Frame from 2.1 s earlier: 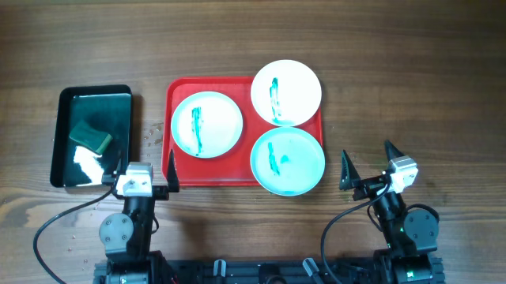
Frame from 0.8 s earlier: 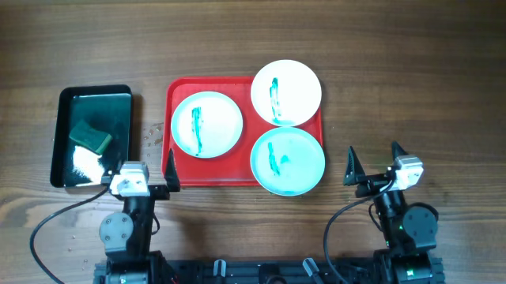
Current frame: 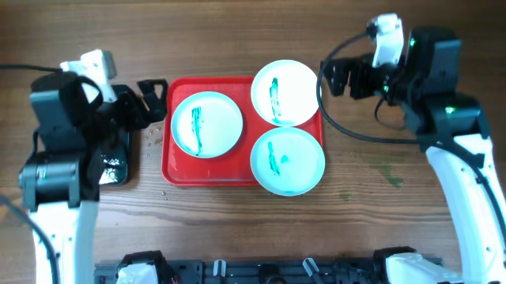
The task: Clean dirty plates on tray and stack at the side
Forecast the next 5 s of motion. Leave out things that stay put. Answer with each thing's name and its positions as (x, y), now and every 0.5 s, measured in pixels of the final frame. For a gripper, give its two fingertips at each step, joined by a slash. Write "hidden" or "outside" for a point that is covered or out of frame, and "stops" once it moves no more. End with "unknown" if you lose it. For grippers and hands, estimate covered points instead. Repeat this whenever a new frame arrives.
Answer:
green sponge: hidden hidden (90, 137) (90, 137) (90, 137) (90, 137) (90, 137) (95, 144) (117, 132) (164, 114) (196, 127)
robot's left gripper: (122, 92)/(162, 80) (113, 124)/(139, 101) (91, 140)/(112, 118) (92, 143)/(115, 120) (92, 143)/(115, 120) (75, 143)/(90, 128) (85, 143)/(97, 134) (94, 151)/(103, 144) (99, 130)/(99, 130) (179, 104)/(179, 104) (194, 118)/(194, 118)
robot's right gripper: (322, 64)/(360, 56) (305, 64)/(337, 57) (256, 92)/(278, 85) (229, 116)/(242, 115) (239, 116)/(245, 115) (239, 116)/(239, 116) (239, 116)/(239, 115) (238, 115)/(239, 115) (236, 115)/(236, 115) (239, 113)/(240, 113) (240, 113)/(240, 113)

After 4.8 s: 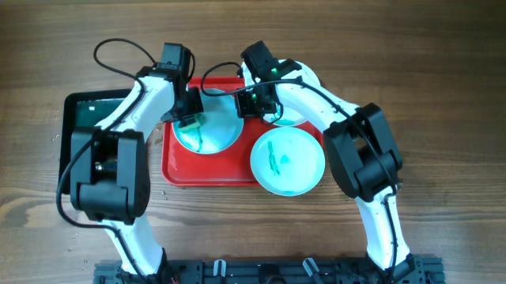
green sponge: (191, 121) (205, 136) (200, 128) (196, 120) (203, 130) (195, 124) (206, 130) (176, 100) (163, 88) stops
light blue plate: (208, 121) (213, 124) (210, 121) (206, 118) (206, 121) (204, 122) (206, 120) (224, 108) (232, 86) (220, 104) (213, 119)
robot's left gripper: (190, 116)/(190, 116) (214, 131)/(215, 131) (192, 123)/(193, 123) (201, 110)/(201, 110) (225, 126)/(225, 126) (185, 131)/(185, 131) (196, 110)/(196, 110) (158, 74)/(158, 74) (155, 74)/(155, 74) stops
robot's right gripper: (240, 114)/(241, 114) (242, 112)/(243, 112) (238, 112)/(239, 112) (238, 112)/(238, 112) (237, 112)/(237, 112) (234, 114)/(235, 114) (237, 116)/(237, 116) (261, 99)/(261, 99) (260, 77)/(260, 77) (255, 86)/(256, 86) (229, 116)/(247, 112)

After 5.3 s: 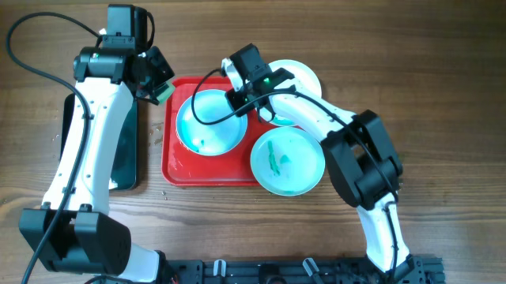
green sponge: (164, 92) (169, 114) (179, 116) (190, 119) (200, 121) (179, 109) (149, 105) (151, 108) (159, 110) (171, 114) (197, 125)
light blue plate: (212, 122) (206, 120) (206, 119) (206, 119) (206, 118) (203, 126) (244, 106) (219, 95) (210, 107) (205, 118) (209, 120)
robot's left gripper: (155, 78)/(155, 78) (164, 102)/(165, 101) (187, 129)/(187, 128) (188, 118)/(188, 118) (197, 115)/(197, 115) (182, 106)/(182, 106) (143, 96)/(143, 96) (146, 99)/(146, 98) (147, 100)/(147, 100) (162, 102)/(162, 102) (186, 118)/(186, 118)
robot's right gripper: (231, 103)/(240, 98) (239, 115)/(239, 115) (238, 115)/(238, 115) (238, 114)/(238, 114) (238, 114)/(238, 114) (236, 121)/(236, 121) (268, 90)/(268, 90) (245, 90)/(245, 90) (225, 121)/(242, 118) (233, 107)/(234, 106) (242, 117)/(242, 117)

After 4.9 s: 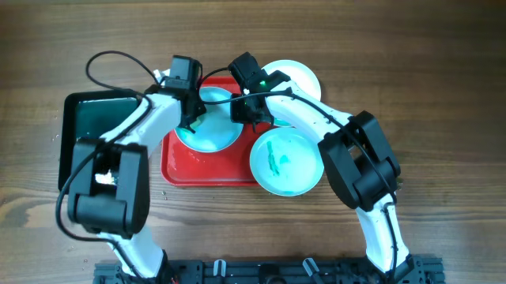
green sponge: (195, 121) (208, 143) (206, 137) (204, 131) (158, 83) (159, 81) (172, 79) (170, 84) (168, 92) stops
light blue plate: (209, 119) (209, 122) (210, 118) (212, 114) (215, 109) (242, 87) (313, 87) (376, 113) (376, 120) stops
mint green plate: (287, 161) (287, 161) (287, 161) (287, 161) (287, 161) (287, 161) (287, 161) (287, 161) (287, 161) (288, 165) (230, 143)
robot's left gripper: (186, 113)/(186, 113) (218, 140)/(219, 140) (185, 132)/(185, 132) (215, 120)/(215, 120) (144, 66)/(144, 66) (146, 71)/(146, 70) (166, 67)/(166, 67) (164, 72)/(165, 72) (164, 78)/(164, 78) stops
robot's right gripper: (242, 118)/(242, 118) (242, 117)/(242, 117) (239, 116)/(239, 116) (243, 114)/(244, 114) (252, 109)/(252, 109) (253, 87)/(253, 87) (380, 73)/(380, 73) (397, 138)/(407, 146) (319, 143)/(333, 143) (323, 165)/(324, 165) (254, 131)/(254, 131)

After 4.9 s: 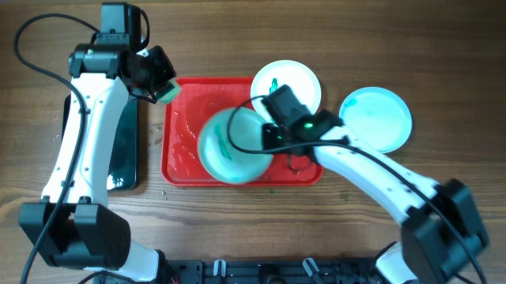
green sponge: (168, 92) (171, 99) (182, 116) (186, 124) (190, 132) (195, 125) (179, 93) (172, 82) (176, 84) (192, 92) (193, 91)
mint green plate: (236, 145) (209, 133) (206, 130) (205, 128) (205, 127) (204, 126) (207, 140) (241, 101) (268, 87) (383, 76) (376, 119)
robot's left gripper: (164, 78)/(164, 78) (167, 88)/(167, 88) (177, 106)/(177, 106) (207, 137)/(208, 137) (181, 127)/(181, 127) (194, 115)/(195, 115) (174, 73)/(174, 73) (168, 70)/(168, 70) (169, 71)/(169, 71) (188, 79)/(189, 79) (188, 78)/(189, 78)
robot's right gripper: (274, 140)/(275, 140) (239, 118)/(249, 117) (239, 124)/(239, 124) (239, 125)/(239, 125) (235, 123)/(235, 123) (238, 122)/(238, 122) (234, 129)/(234, 129) (277, 93)/(278, 92) (265, 98)/(266, 98) (426, 106)/(427, 106) (368, 88)/(383, 96)

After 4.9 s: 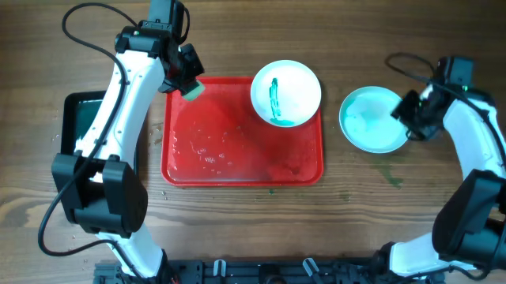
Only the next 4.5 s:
green sponge: (193, 91) (194, 92) (194, 92) (194, 91) (196, 99) (212, 124) (221, 128) (223, 136) (220, 129) (206, 121)
white plate: (286, 93) (286, 93) (251, 145) (246, 140) (225, 120) (222, 118) stops
robot's left gripper: (188, 78)/(189, 78) (189, 80)/(189, 80) (189, 80)/(189, 80) (189, 77)/(190, 77) (192, 91)/(192, 91) (216, 116)/(216, 116) (212, 110)/(212, 110) (231, 142)/(231, 142) (211, 115)/(211, 115) (214, 114)/(214, 114)
robot's right gripper: (394, 114)/(409, 125) (303, 115)/(314, 117) (274, 140)/(289, 135) (275, 127)/(276, 127) (255, 124)/(256, 124) (254, 124)/(254, 124) stops

